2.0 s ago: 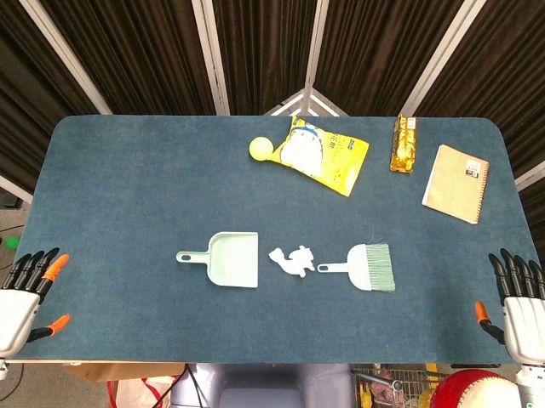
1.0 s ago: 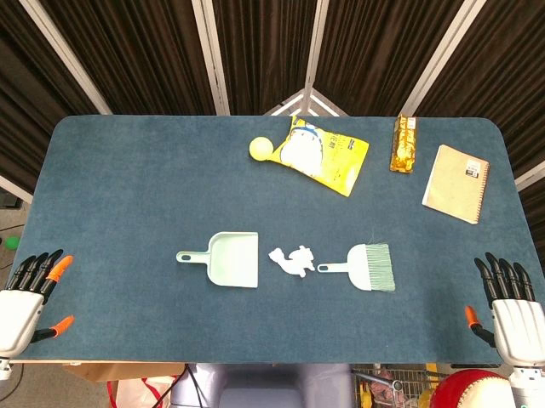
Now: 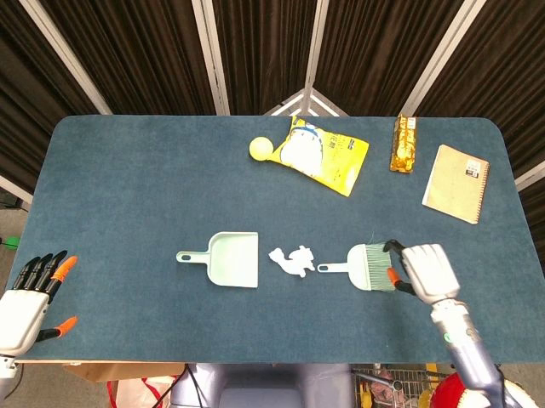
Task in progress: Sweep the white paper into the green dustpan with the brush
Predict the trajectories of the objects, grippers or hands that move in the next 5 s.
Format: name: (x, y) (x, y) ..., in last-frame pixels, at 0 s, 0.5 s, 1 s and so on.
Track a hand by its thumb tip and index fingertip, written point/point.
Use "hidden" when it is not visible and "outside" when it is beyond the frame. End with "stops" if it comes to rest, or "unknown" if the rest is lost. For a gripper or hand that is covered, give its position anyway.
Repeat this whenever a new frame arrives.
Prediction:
green hand brush: (363, 267) (363, 267) (363, 267) (363, 267) (363, 267) (363, 267) (363, 267) (362, 267) (356, 266) (349, 261) (342, 257)
left robot hand: (76, 318)/(76, 258) (76, 318)/(76, 258) (76, 317)/(77, 257) (77, 317)/(77, 257) (77, 316)/(77, 257) (77, 316)/(77, 257) (77, 316)/(77, 256) (77, 316)/(77, 256) (80, 315)/(81, 256) (92, 310)/(96, 250) (122, 292)/(133, 238)
right robot hand: (389, 269)/(385, 248) (336, 274)/(331, 256) (331, 275)/(327, 257) (332, 274)/(329, 257) (335, 274)/(330, 256) (340, 279)/(336, 260) (336, 277)/(332, 260) (335, 277)/(331, 261) (328, 274)/(326, 258) (324, 267)/(322, 252) (319, 262)/(319, 247)

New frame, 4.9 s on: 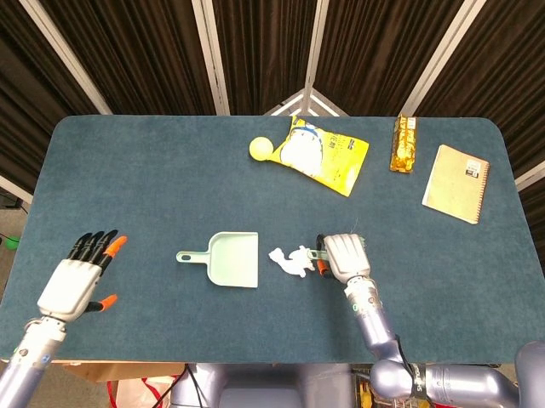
green dustpan: (225, 259) (225, 259) (225, 259) (225, 259) (225, 262) (228, 260) (239, 262) (248, 265) stops
green hand brush: (342, 257) (342, 257) (342, 257) (342, 258) (342, 259) (341, 260) (338, 260) (326, 262) (307, 271) (290, 269) (298, 255)
left robot hand: (116, 297)/(126, 238) (149, 275)/(159, 237) (174, 270)/(183, 239) (185, 267)/(191, 242) (191, 268)/(196, 247) (196, 266)/(201, 246) (206, 268)/(211, 249) (216, 271)/(220, 252) stops
right robot hand: (319, 262)/(319, 247) (320, 261)/(320, 247) (320, 262)/(320, 247) (320, 263)/(320, 249) (321, 264)/(321, 250) (320, 265)/(320, 250) (318, 265)/(317, 250) (308, 268)/(305, 253) (288, 280)/(285, 264) (271, 276)/(267, 261) (278, 260)/(276, 244)

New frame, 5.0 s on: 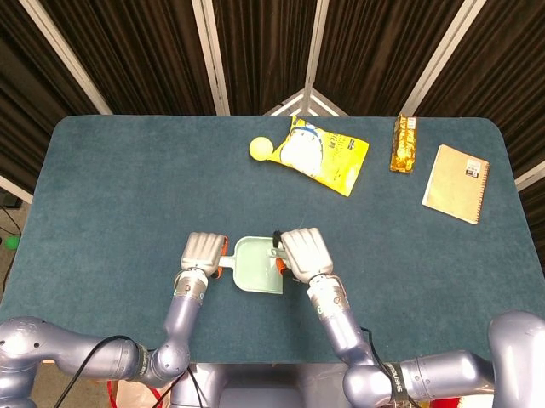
green hand brush: (298, 255) (306, 245) (308, 246) (296, 254) (282, 258) (287, 243) (300, 247) (283, 263) (267, 267) (265, 259) (273, 241)
crumpled white paper: hidden (294, 251) (292, 243) (284, 248) (270, 257) (265, 261) (266, 261) (260, 264) (252, 266) stops
right robot hand: (278, 260)/(276, 244) (291, 245)/(290, 230) (299, 242)/(298, 226) (286, 256)/(283, 240) (272, 259)/(268, 243) (279, 242)/(276, 226) (294, 244)/(293, 228) (277, 262)/(273, 246) (261, 264)/(257, 249) (261, 257)/(256, 241) (270, 242)/(266, 228)

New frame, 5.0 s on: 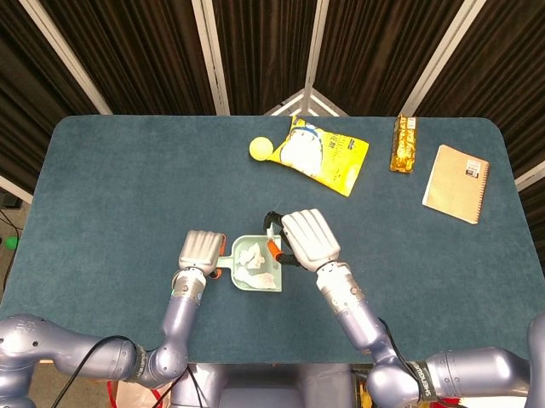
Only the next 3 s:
green hand brush: (273, 241) (281, 237) (318, 223) (355, 227) (371, 256) stops
left robot hand: (219, 270)/(222, 252) (211, 271)/(218, 240) (198, 265)/(204, 231) (159, 272)/(165, 233) (126, 291)/(131, 239) (107, 313)/(112, 253) (85, 323)/(89, 265)
right robot hand: (270, 242)/(266, 228) (278, 240)/(274, 226) (318, 228)/(314, 211) (358, 232)/(351, 204) (370, 256)/(359, 209) (391, 285)/(386, 231) (434, 323)/(437, 265)

